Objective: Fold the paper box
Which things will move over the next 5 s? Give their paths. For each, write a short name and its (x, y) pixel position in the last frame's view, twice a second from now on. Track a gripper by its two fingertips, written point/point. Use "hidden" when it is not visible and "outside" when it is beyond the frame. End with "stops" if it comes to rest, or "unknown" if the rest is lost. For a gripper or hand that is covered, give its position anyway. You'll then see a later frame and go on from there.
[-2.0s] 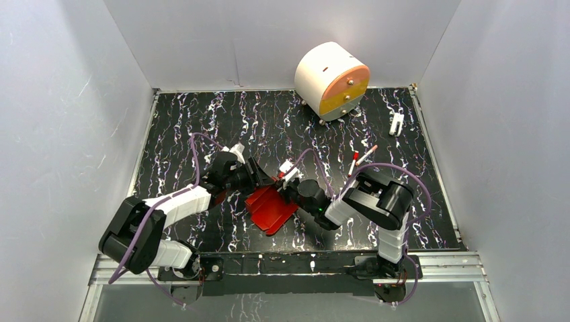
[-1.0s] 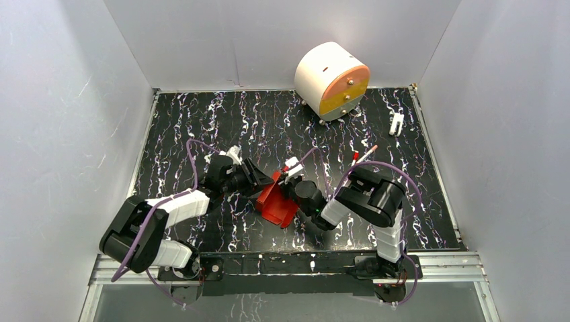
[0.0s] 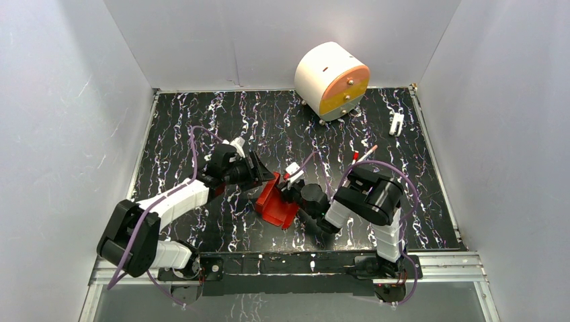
red paper box: (278, 202) (278, 202) (278, 202) (279, 199) (281, 193) (283, 188) (288, 186) (289, 183) stops
robot's left gripper: (263, 182)/(274, 177) (261, 181)/(276, 179) (264, 188)/(274, 188) (262, 191)/(268, 190) (263, 191)/(269, 189) (255, 188)/(270, 184) (234, 183)/(251, 178) (232, 186)/(250, 181) (241, 174)/(261, 172) (247, 161)/(264, 164) (255, 161)/(268, 167)
robot's right gripper: (276, 184)/(285, 177) (282, 182)/(300, 172) (292, 189)/(314, 184) (292, 192)/(312, 190) (292, 197)/(300, 197) (291, 178)/(291, 178) (289, 166)/(289, 166) (284, 178)/(285, 164) (308, 175)/(318, 159) (310, 175)/(318, 163) (309, 176)/(311, 171)

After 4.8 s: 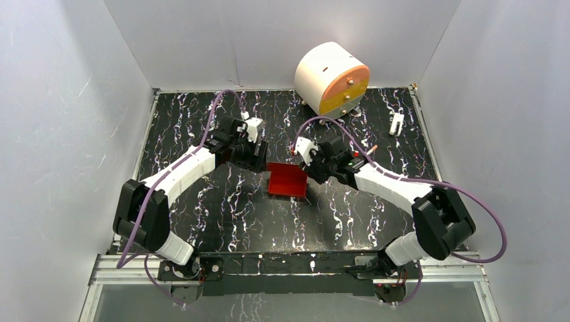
red paper box: (287, 181) (287, 181) (284, 181) (284, 183) (284, 185) (284, 184) (283, 181) (283, 182) (281, 186) (281, 190) (281, 192)
robot's left gripper: (251, 162)/(266, 168) (261, 165)/(270, 171) (262, 165)/(269, 171) (259, 163)/(263, 171) (265, 173)/(266, 174) (268, 170)/(268, 170) (267, 171)/(267, 171) (268, 176)/(268, 176) (268, 180)/(268, 180) (268, 184)/(268, 184) (268, 189)/(268, 189)
robot's right gripper: (308, 175)/(312, 168) (309, 176)/(310, 174) (307, 177)/(307, 176) (307, 175)/(307, 175) (307, 179)/(307, 178) (307, 176)/(307, 176) (304, 174)/(304, 174) (301, 178)/(302, 178) (300, 181)/(300, 180) (299, 184)/(300, 184) (298, 189)/(299, 189)

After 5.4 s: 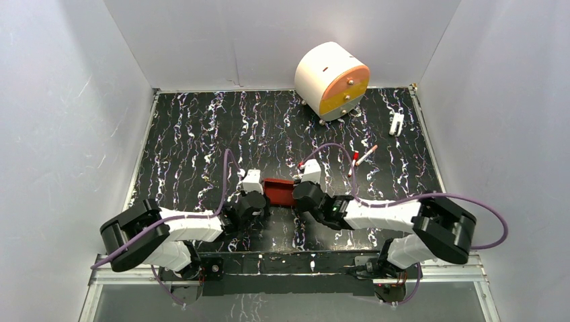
robot's left gripper: (269, 198)/(269, 198) (268, 200)/(268, 200) (256, 181)/(269, 183) (241, 169)/(255, 172) (249, 175)/(259, 179) (256, 180)/(257, 180) (259, 178)/(259, 178) (264, 177)/(264, 177) (265, 180)/(265, 180) (264, 184)/(264, 184) (264, 188)/(264, 188)
robot's right gripper: (295, 196)/(302, 194) (295, 191)/(311, 186) (294, 180)/(310, 171) (297, 179)/(307, 168) (295, 179)/(300, 173) (295, 175)/(295, 174) (294, 175)/(294, 175) (296, 172)/(297, 172) (297, 176)/(297, 176) (296, 180)/(296, 180) (295, 184)/(296, 184)

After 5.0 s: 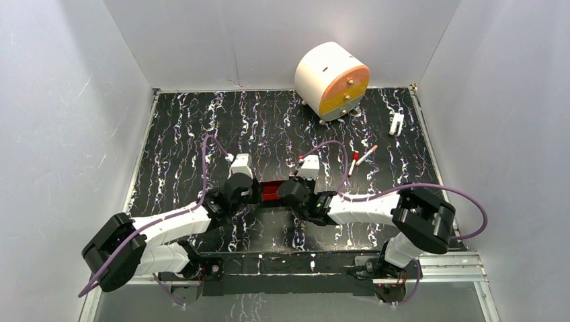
robot's left gripper: (264, 188)/(264, 188) (265, 194)/(265, 194) (264, 197)/(264, 197) (265, 198)/(265, 198) (258, 202)/(266, 203) (249, 194)/(266, 193) (255, 180)/(267, 178) (264, 183)/(269, 183) (260, 191)/(265, 190) stops
robot's right gripper: (295, 184)/(296, 184) (293, 195)/(302, 195) (294, 194)/(310, 192) (288, 196)/(300, 193) (290, 205)/(299, 203) (286, 200)/(295, 196) (285, 197)/(293, 192) (283, 195)/(290, 190) (281, 194)/(288, 188) (278, 193)/(287, 186) (281, 197)/(290, 189)

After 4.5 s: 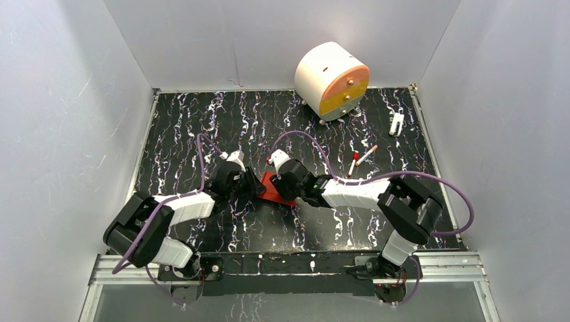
red paper box: (279, 189) (280, 190) (282, 190) (281, 187) (282, 184) (285, 179) stops
robot's left gripper: (261, 190)/(265, 189) (262, 189)/(267, 188) (265, 187)/(269, 186) (264, 187)/(269, 186) (256, 188)/(263, 186) (258, 168)/(267, 164) (268, 173)/(271, 172) (264, 178)/(270, 176) stops
robot's right gripper: (278, 193)/(287, 186) (281, 197)/(290, 189) (282, 198)/(290, 188) (282, 196)/(289, 187) (284, 194)/(289, 186) (284, 191)/(288, 184) (287, 187)/(290, 180) (289, 191)/(293, 180) (293, 197)/(295, 180) (287, 187)/(287, 174) (286, 183)/(286, 183)

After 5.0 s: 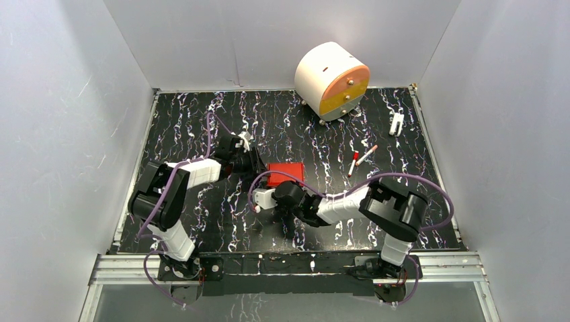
robot's left gripper: (263, 176)/(270, 174) (246, 153)/(256, 151) (230, 161)/(243, 161) (234, 170)/(247, 171) (239, 172)/(251, 174) (235, 171)/(247, 172) (245, 174)/(256, 172) (253, 177)/(261, 174) (257, 175)/(262, 172) (245, 171)/(255, 168) (248, 171)/(256, 174)
robot's right gripper: (286, 183)/(286, 183) (279, 186)/(279, 186) (284, 176)/(284, 176) (283, 173)/(283, 173) (282, 172)/(285, 163) (280, 172)/(284, 163) (283, 178)/(294, 165) (278, 185)/(292, 168) (278, 188)/(284, 179) stops

